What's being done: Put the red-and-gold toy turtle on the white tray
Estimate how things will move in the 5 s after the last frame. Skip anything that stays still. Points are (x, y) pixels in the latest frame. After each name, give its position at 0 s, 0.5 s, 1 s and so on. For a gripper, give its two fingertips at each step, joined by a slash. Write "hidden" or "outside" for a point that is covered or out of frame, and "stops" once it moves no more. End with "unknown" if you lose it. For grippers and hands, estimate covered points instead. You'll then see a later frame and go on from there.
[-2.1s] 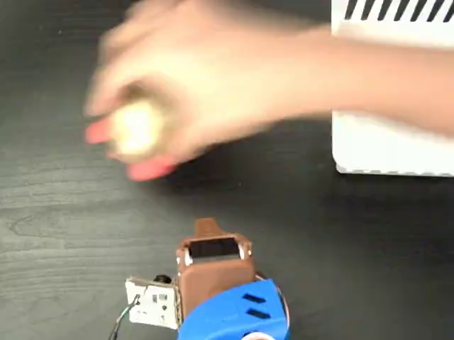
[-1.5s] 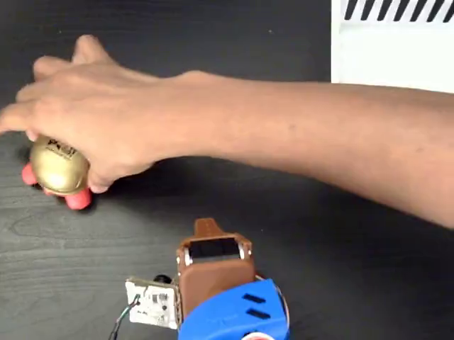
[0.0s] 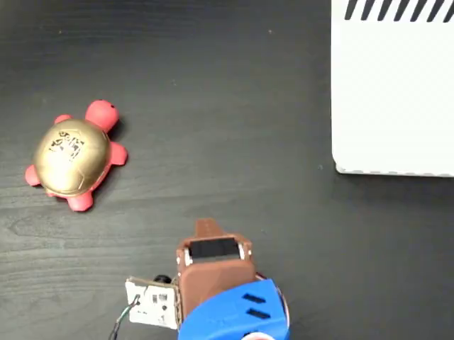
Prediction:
robot gripper: (206, 220)/(207, 228) (206, 220)/(207, 228) (206, 220)/(207, 228) (206, 220)/(207, 228) (206, 220)/(207, 228) (198, 222)/(200, 230) (177, 215)/(181, 227) (118, 141)/(132, 180) (72, 92)/(95, 154) (64, 108)/(91, 180) (62, 115)/(88, 185)

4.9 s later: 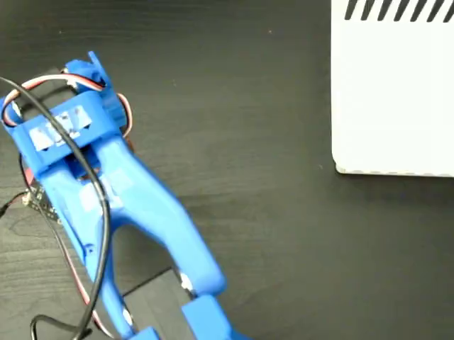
red-and-gold toy turtle: (76, 155) (75, 154) (74, 153) (88, 124) (113, 77) (137, 31) (336, 24) (392, 42) (403, 57) (411, 70) (415, 68)
robot gripper: (62, 113)/(89, 186) (62, 119)/(87, 184) (62, 125)/(85, 182) (78, 100)/(97, 153) (105, 55)/(120, 106) (131, 10)/(143, 59) (339, 3)/(330, 54) (398, 15)/(382, 73) (411, 28)/(393, 86) (420, 41)/(400, 98) (426, 35)/(403, 100)

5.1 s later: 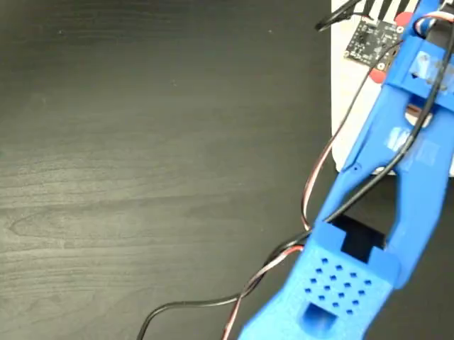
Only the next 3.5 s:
red-and-gold toy turtle: (416, 67) (412, 69) (405, 72) stops
robot gripper: (428, 32)/(403, 99) (428, 25)/(401, 100) (420, 19)/(395, 91) (382, 31)/(363, 90) (289, 101)/(280, 136) (196, 172)/(198, 183) (200, 198)/(202, 206) (211, 221)/(212, 229)

